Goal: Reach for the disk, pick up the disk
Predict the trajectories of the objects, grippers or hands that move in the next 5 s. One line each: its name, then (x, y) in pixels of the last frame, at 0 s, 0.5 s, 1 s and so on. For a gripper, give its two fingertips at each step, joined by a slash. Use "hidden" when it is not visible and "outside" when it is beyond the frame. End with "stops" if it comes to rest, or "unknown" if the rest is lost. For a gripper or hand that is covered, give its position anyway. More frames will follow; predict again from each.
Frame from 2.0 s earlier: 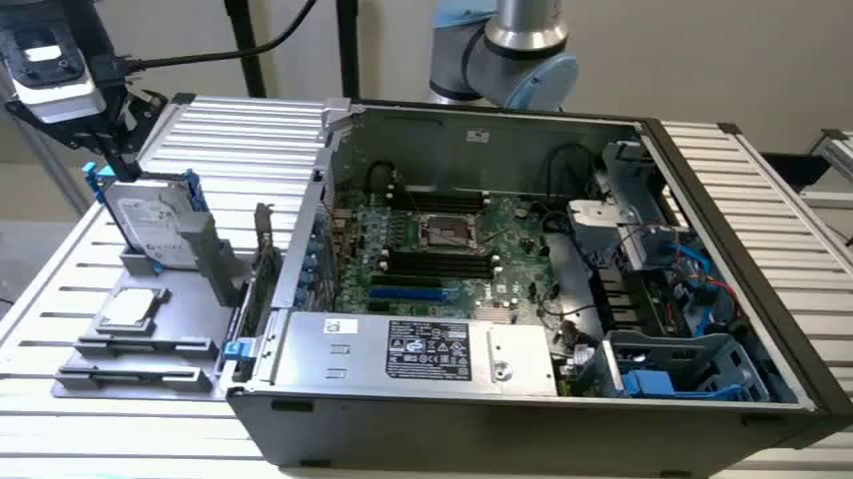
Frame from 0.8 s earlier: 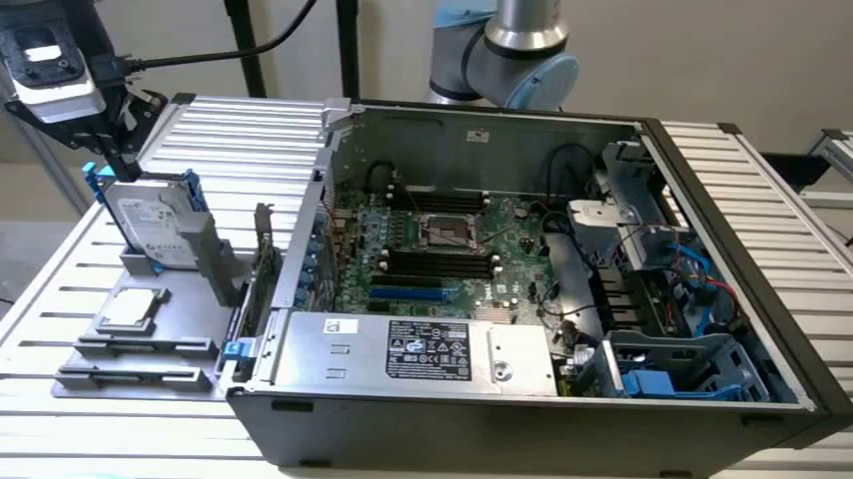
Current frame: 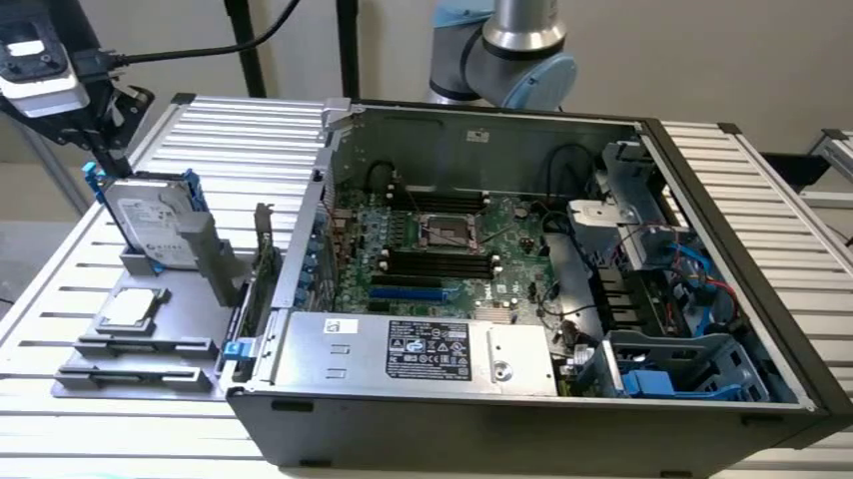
gripper: (127, 180)/(126, 180) (119, 170)/(118, 170) (116, 164)/(115, 164) stops

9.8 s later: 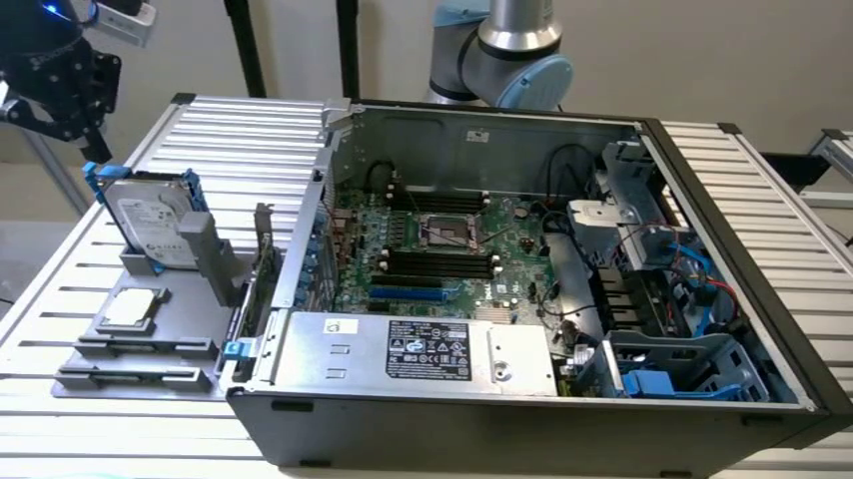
gripper: (106, 165)/(105, 165) (106, 165)/(105, 165) (106, 165)/(105, 166) (106, 165)/(106, 166) (111, 164)/(111, 164) (114, 161)/(114, 162) (118, 156)/(110, 167) (122, 151)/(106, 174) (127, 152)/(107, 183) (130, 159)/(111, 190) (132, 165)/(113, 196)

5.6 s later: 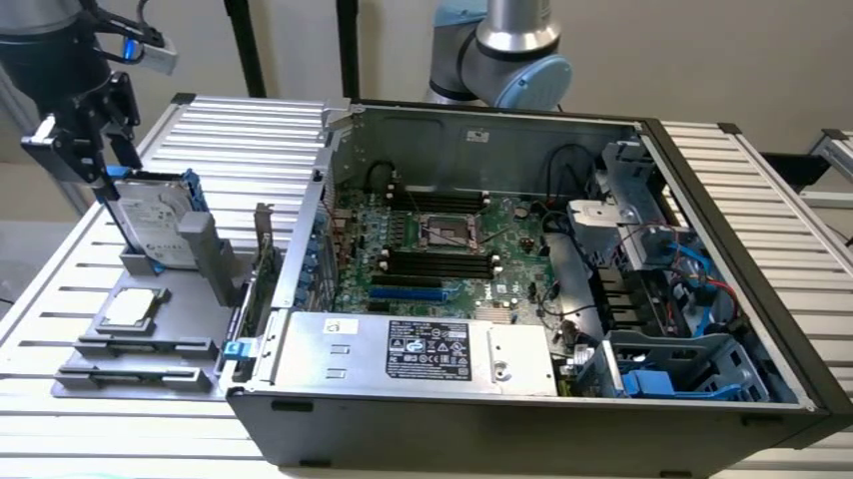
gripper: (135, 173)/(117, 204) (137, 179)/(119, 209) (137, 182)/(119, 213) (138, 185)/(120, 216) (139, 187)/(122, 218) (140, 188)/(122, 218) (139, 191)/(125, 217) stops

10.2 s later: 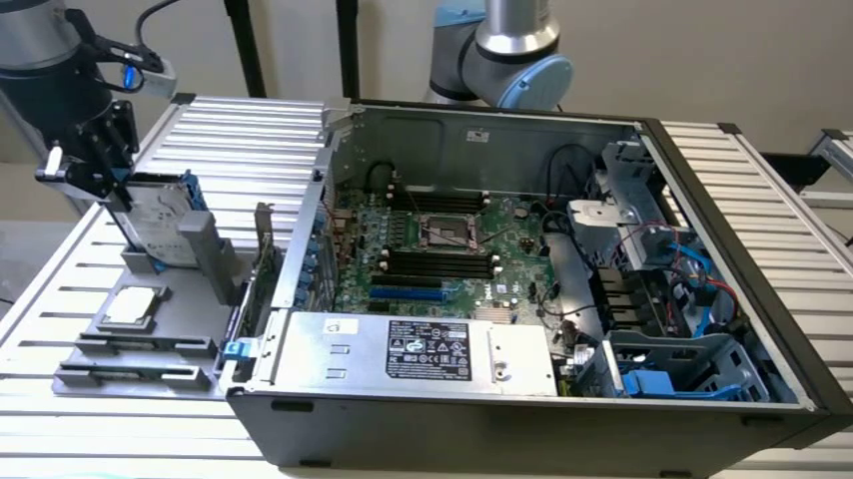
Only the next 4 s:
hard disk in blue caddy: (153, 218) (152, 214) (151, 210) (149, 205) (148, 201) (145, 197) (143, 193) (141, 189) (138, 185)
gripper: (136, 200)/(129, 215) (136, 199)/(128, 214) (134, 196)/(126, 211) (131, 191)/(123, 206) (126, 180)/(118, 195) (121, 168)/(112, 183) (119, 163)/(110, 178) stops

